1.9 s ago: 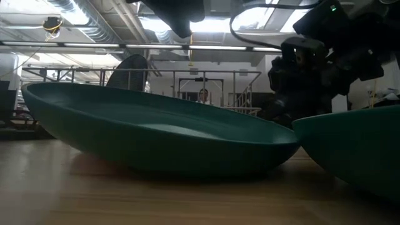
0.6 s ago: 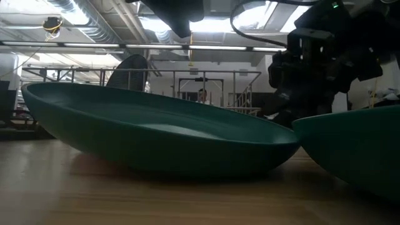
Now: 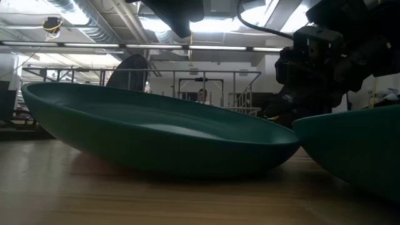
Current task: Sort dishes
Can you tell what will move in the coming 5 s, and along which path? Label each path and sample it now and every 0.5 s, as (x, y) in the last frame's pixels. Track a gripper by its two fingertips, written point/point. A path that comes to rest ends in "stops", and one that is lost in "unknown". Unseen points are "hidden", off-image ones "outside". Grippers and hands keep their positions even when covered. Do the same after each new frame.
green plate: (160, 130) (160, 130) (160, 130) (174, 129) (176, 119) (172, 78) (180, 42) (196, 27) (213, 12) (228, 3) (238, 2)
right gripper: (261, 114)/(273, 134) (257, 115)/(270, 134) (251, 112)/(265, 134) (250, 127)/(265, 142) (242, 126)/(263, 140) (232, 96)/(256, 112) (229, 74)/(251, 89) outside outside outside outside

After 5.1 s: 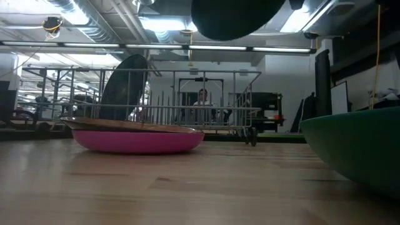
green plate: (239, 1) (245, 1) (245, 1) (242, 1) (242, 1) (243, 1) (244, 1) (245, 1) (245, 1) (247, 1) (249, 1)

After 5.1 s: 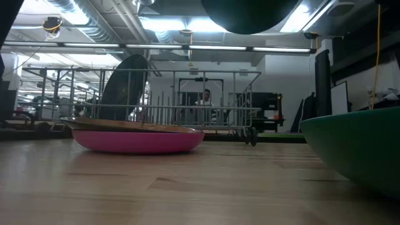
green plate: (250, 1) (251, 2) (249, 4) (251, 8) (246, 14) (213, 30) (207, 30) (215, 22) (214, 34) (224, 24) (238, 8)

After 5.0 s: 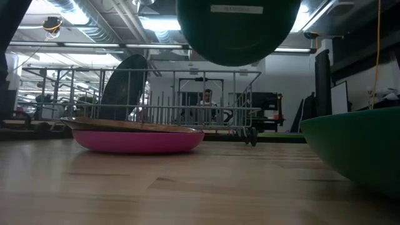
green plate: (238, 8) (241, 3) (242, 6) (237, 16) (231, 27) (206, 20) (176, 35) (165, 56) (162, 75) (163, 84) (163, 89)
right gripper: outside outside outside outside (238, 7)/(241, 2) (221, 9)/(217, 3) (190, 29)/(188, 23) (178, 45)/(174, 39) (175, 58)/(171, 52) (173, 67)/(167, 63) (172, 72)/(164, 69)

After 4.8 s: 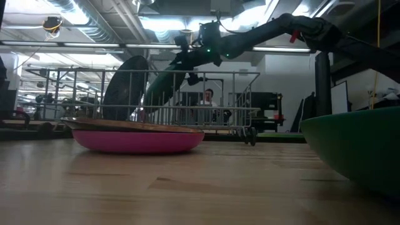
green plate: (164, 89) (163, 90) (162, 91) (161, 89) (161, 84) (161, 91) (163, 96) (159, 89) (157, 84) (156, 87) (155, 90)
right gripper: (173, 72)/(165, 69) (171, 73)/(163, 69) (170, 73)/(162, 69) (169, 70)/(162, 65) (168, 64)/(162, 58) (168, 69)/(161, 63) (170, 74)/(162, 68) (166, 68)/(159, 62) (163, 64)/(157, 58) (163, 67)/(157, 61) (164, 69)/(158, 64)

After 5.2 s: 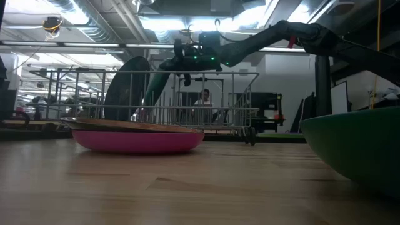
green plate: (156, 92) (157, 100) stops
right gripper: (165, 71)/(159, 66) (164, 82)/(158, 78) (165, 83)/(159, 79) (167, 85)/(159, 79) (172, 87)/(159, 76) (174, 86)/(169, 72) (173, 65)/(172, 53) (191, 43)/(189, 30) (212, 20)/(209, 5) outside outside

